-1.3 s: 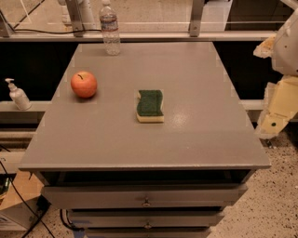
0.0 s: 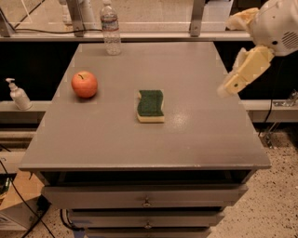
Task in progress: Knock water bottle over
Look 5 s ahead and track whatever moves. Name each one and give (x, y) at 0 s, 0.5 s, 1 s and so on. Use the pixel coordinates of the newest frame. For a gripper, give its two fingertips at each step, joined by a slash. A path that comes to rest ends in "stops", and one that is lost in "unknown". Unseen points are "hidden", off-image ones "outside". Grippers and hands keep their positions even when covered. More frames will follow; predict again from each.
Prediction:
robot gripper: (222, 92)/(229, 23) (218, 90)/(227, 24) (197, 82)/(210, 23) (168, 70)/(187, 19) (142, 54)/(167, 9) (122, 40)/(150, 2) (115, 40)/(142, 5) (107, 41)/(135, 12) (100, 42)/(128, 19) (93, 41)/(121, 21) (88, 40)/(115, 21)

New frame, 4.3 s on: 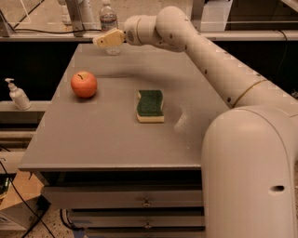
clear plastic water bottle: (110, 28) (110, 28) (110, 28) (111, 28) (113, 29) (122, 26) (128, 17) (132, 27) (131, 46) (131, 68) (129, 75)
robot gripper: (95, 41)/(122, 20) (90, 40)/(117, 21) (87, 38)/(112, 21) (90, 35)/(110, 22) (105, 33)/(111, 26) (115, 30)/(120, 23) (121, 24)/(126, 13) (127, 35)/(131, 21) (128, 54)/(130, 40) (131, 77)/(131, 57) (134, 92)/(131, 60)

